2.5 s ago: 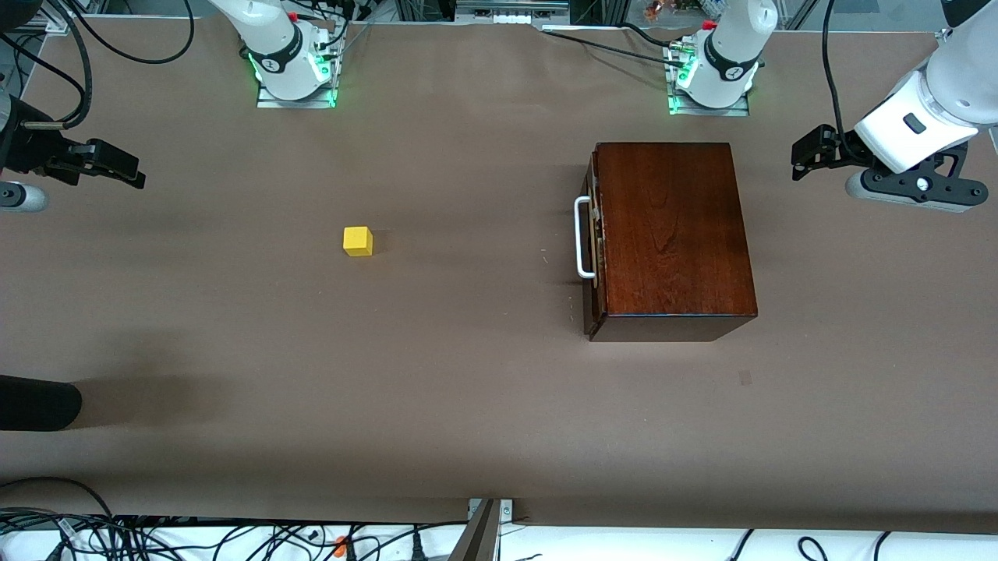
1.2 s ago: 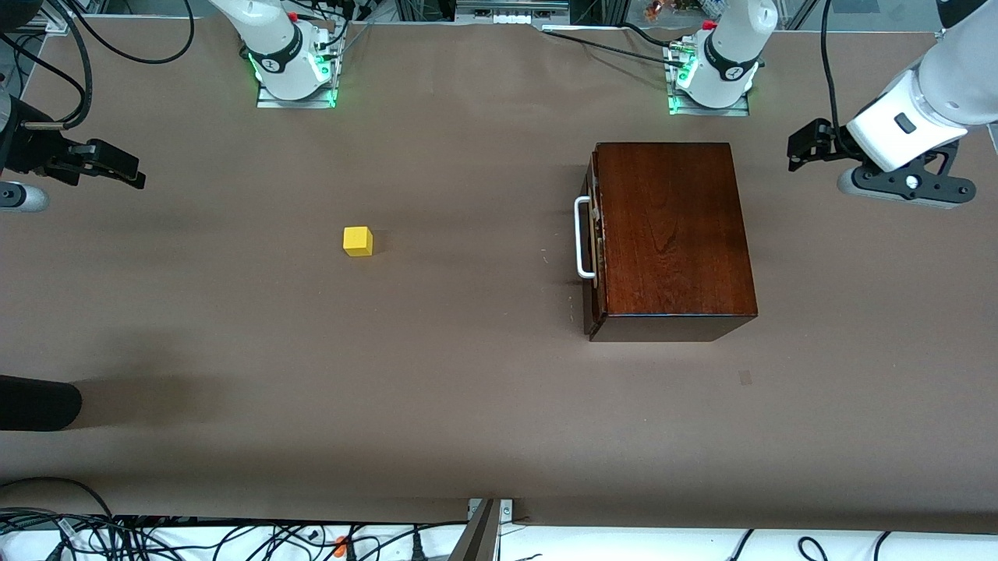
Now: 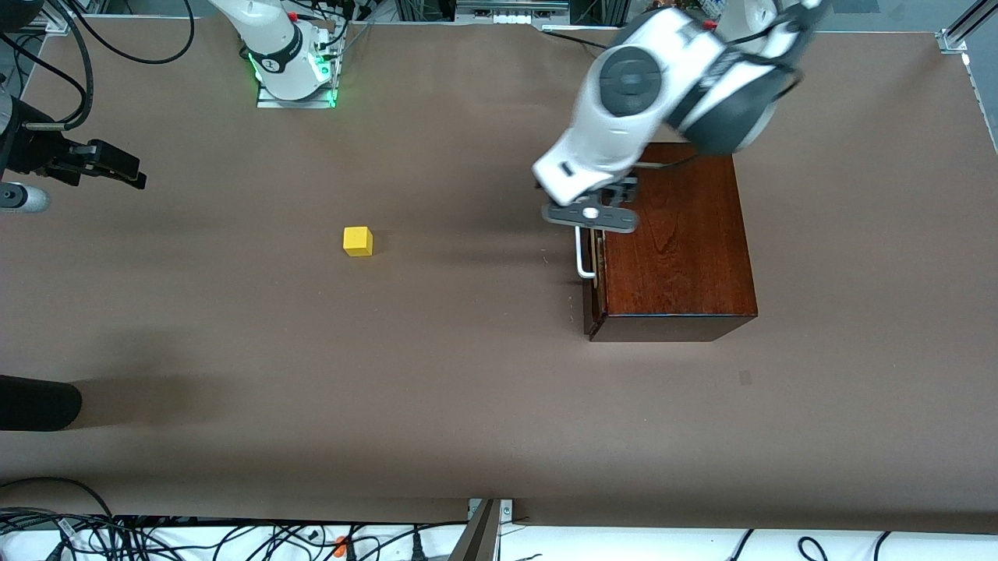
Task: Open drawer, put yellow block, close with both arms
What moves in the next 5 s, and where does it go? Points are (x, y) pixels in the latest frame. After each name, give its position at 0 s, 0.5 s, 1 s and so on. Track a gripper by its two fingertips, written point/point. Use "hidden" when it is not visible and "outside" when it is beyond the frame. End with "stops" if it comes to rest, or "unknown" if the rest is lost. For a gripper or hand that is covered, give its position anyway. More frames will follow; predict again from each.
wooden drawer with white handle: (652, 240) (652, 240) (652, 240) (652, 240) (652, 240) (651, 240) (649, 240) (647, 240) (637, 240) (627, 240) (619, 240)
robot's left gripper: (552, 193)/(603, 201) (530, 208)/(575, 211) (544, 233)/(588, 232) (547, 236)/(590, 235) (547, 232)/(589, 232) (542, 225)/(583, 225) (537, 224)/(578, 224) (533, 225)/(575, 224) (527, 225)/(570, 225) (510, 225)/(552, 225) (503, 225)/(545, 226)

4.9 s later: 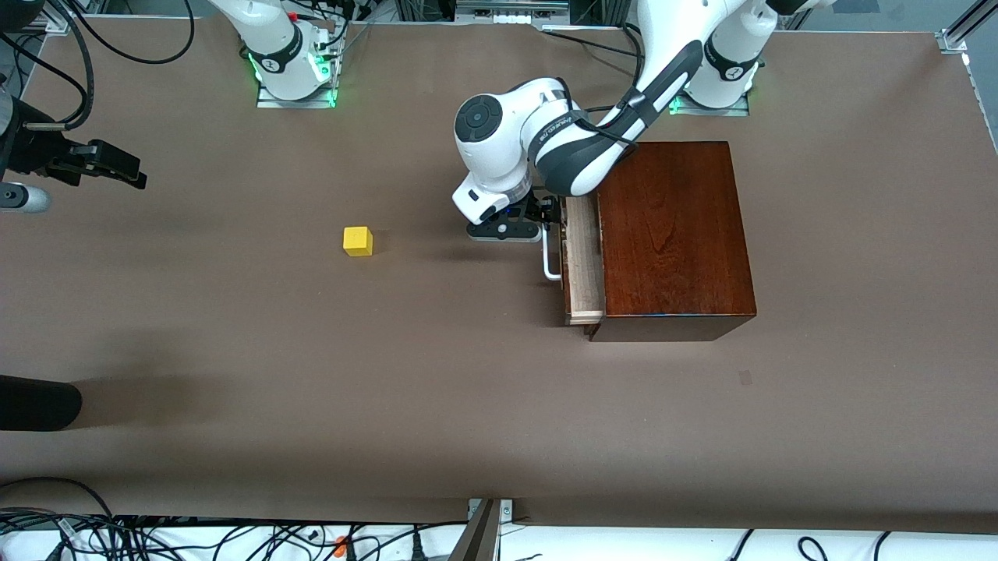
robot's left gripper: (503, 225)/(545, 226) (502, 225)/(545, 226) (502, 225)/(545, 226) (502, 225)/(545, 226) (506, 226)/(548, 226) (478, 246)/(524, 249) (479, 248)/(525, 250) (521, 253)/(571, 257) (622, 238)/(682, 241) (706, 221)/(770, 229) (794, 206)/(858, 214)
robot's right gripper: (81, 180)/(141, 183) (84, 180)/(144, 182) (92, 171)/(154, 172) (151, 169)/(213, 164) (240, 161)/(298, 164) (281, 188)/(329, 191) (310, 206)/(352, 207) (337, 228)/(375, 227) (342, 231)/(380, 228) (333, 235)/(371, 231) (339, 244)/(376, 240)

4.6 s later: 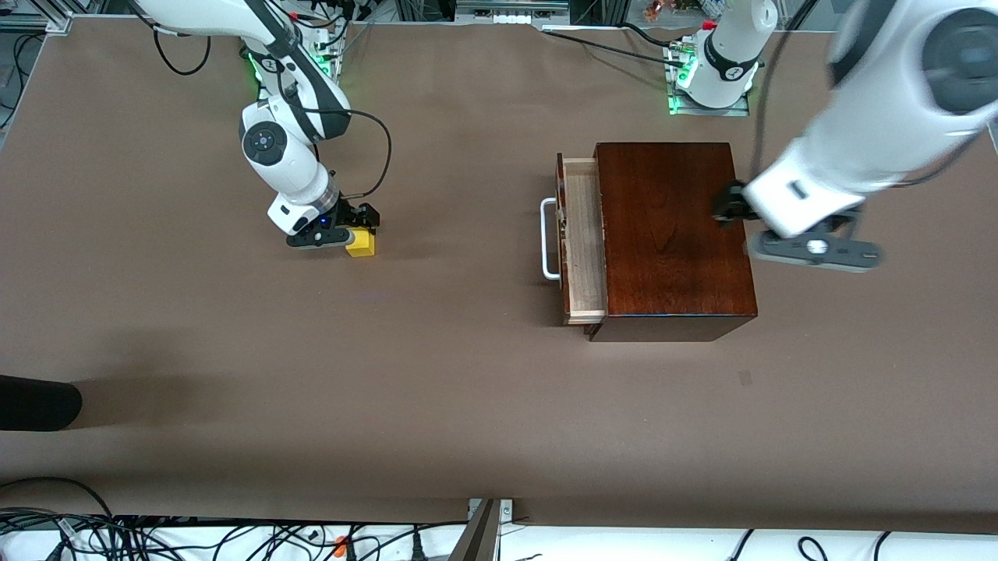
yellow block: (360, 242) (362, 243) (359, 246) (372, 230) (388, 209) (405, 188) (491, 177) (564, 176) (583, 190) (583, 203) (583, 210)
robot's left gripper: (721, 221)/(785, 230) (793, 204)/(857, 212) (789, 191)/(852, 198) stops
robot's right gripper: (333, 236)/(371, 232) (341, 245)/(377, 241) (348, 253)/(370, 251) (317, 246)/(343, 246) (284, 208)/(316, 209) (376, 180)/(405, 191) (489, 167)/(507, 190) (561, 164)/(568, 190) (577, 184)/(579, 209) (578, 195)/(579, 219) (580, 202)/(580, 227)

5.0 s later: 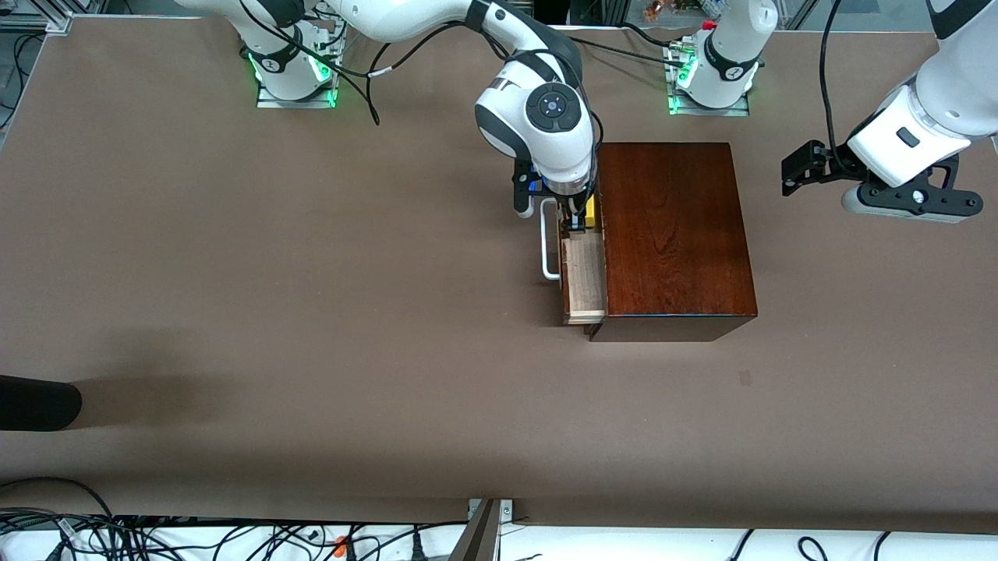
robot's left gripper: (786, 189)/(850, 196) (786, 189)/(850, 196) (786, 189)/(849, 196) (786, 188)/(849, 196) (786, 188)/(849, 196) (786, 188)/(849, 196) (774, 185)/(836, 194) (680, 182)/(731, 214) (581, 196)/(615, 240) (531, 222)/(548, 268) (517, 230)/(514, 274)
robot's right gripper: (580, 203)/(580, 227) (583, 199)/(583, 232) (575, 183)/(573, 228) (471, 160)/(489, 212) (286, 170)/(331, 207) (171, 185)/(229, 198) (86, 195)/(146, 193) (81, 190)/(143, 188) stops

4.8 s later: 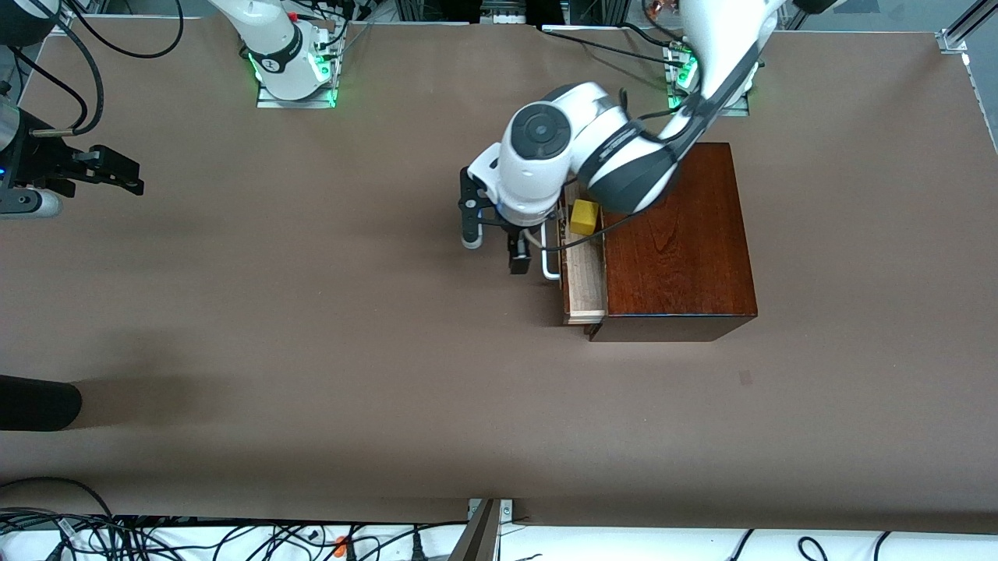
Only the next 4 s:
wooden drawer with white handle: (619, 240) (627, 240) (639, 240) (653, 240) stops
robot's left gripper: (512, 220)/(515, 265) (526, 234)/(524, 276) (556, 236)/(557, 279) (574, 240)/(577, 284) (567, 238)/(576, 284) (615, 222)/(648, 265) (750, 210)/(807, 247) (843, 207)/(910, 226) (842, 203)/(907, 211)

